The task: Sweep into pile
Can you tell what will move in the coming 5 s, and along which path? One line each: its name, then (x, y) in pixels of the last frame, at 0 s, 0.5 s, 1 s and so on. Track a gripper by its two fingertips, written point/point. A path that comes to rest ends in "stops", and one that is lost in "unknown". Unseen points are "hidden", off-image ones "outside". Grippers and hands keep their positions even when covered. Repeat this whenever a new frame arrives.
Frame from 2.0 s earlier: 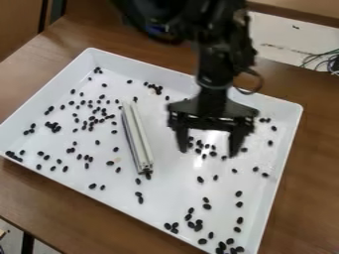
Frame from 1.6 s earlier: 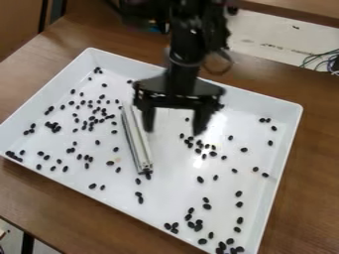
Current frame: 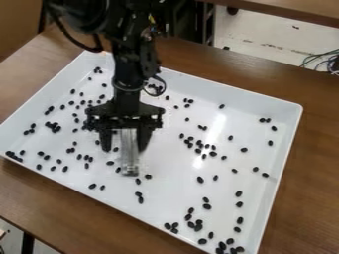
silver aluminum bar: (129, 140) (140, 134) (151, 127) (209, 157) (251, 183) (197, 170) (110, 150) (92, 137) (117, 130) (153, 130) (229, 159)
black beans: (133, 147) (133, 147) (133, 147) (133, 147) (133, 147) (126, 145) (110, 142) (99, 139) (96, 138) (93, 137) (93, 137)
black robot gripper: (106, 152)/(141, 152) (123, 147)/(152, 147) (140, 142)/(164, 142) (192, 171)/(218, 177) (229, 198)/(255, 209) (177, 184)/(203, 192) (93, 161)/(117, 167) (74, 148)/(98, 154) (99, 140)/(123, 146) (135, 141)/(158, 147) (212, 172)/(237, 180)

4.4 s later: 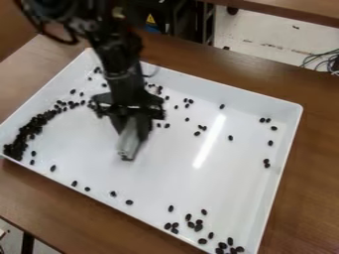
silver aluminum bar: (137, 124) (214, 153) (252, 173) (206, 147) (138, 118) (91, 104) (110, 114) (162, 142) (214, 170) (227, 204) (176, 185)
black beans: (93, 137) (93, 137) (93, 137) (93, 137) (90, 137) (87, 136) (86, 136) (86, 136) (86, 136) (86, 136) (82, 135)
black robot gripper: (120, 134)/(142, 141) (197, 166)/(221, 174) (234, 190)/(260, 199) (190, 160)/(214, 167) (122, 130)/(144, 134) (75, 116)/(97, 119) (92, 125)/(115, 129) (144, 156)/(169, 161) (195, 187)/(222, 194) (208, 216)/(235, 226) (157, 195)/(182, 206)

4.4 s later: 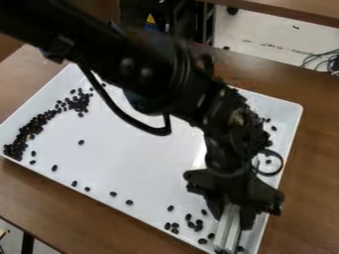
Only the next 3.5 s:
silver aluminum bar: (237, 208) (186, 188) (135, 169) (98, 154) (71, 143) (59, 137) (56, 137) (54, 136)
black beans: (86, 136) (83, 135) (79, 134) (76, 132) (73, 131) stops
black robot gripper: (218, 221)/(246, 230) (167, 200)/(193, 210) (117, 179)/(140, 190) (80, 163)/(102, 175) (52, 151)/(73, 163) (36, 147)/(62, 157) (29, 148)/(63, 156) (21, 150)/(64, 155)

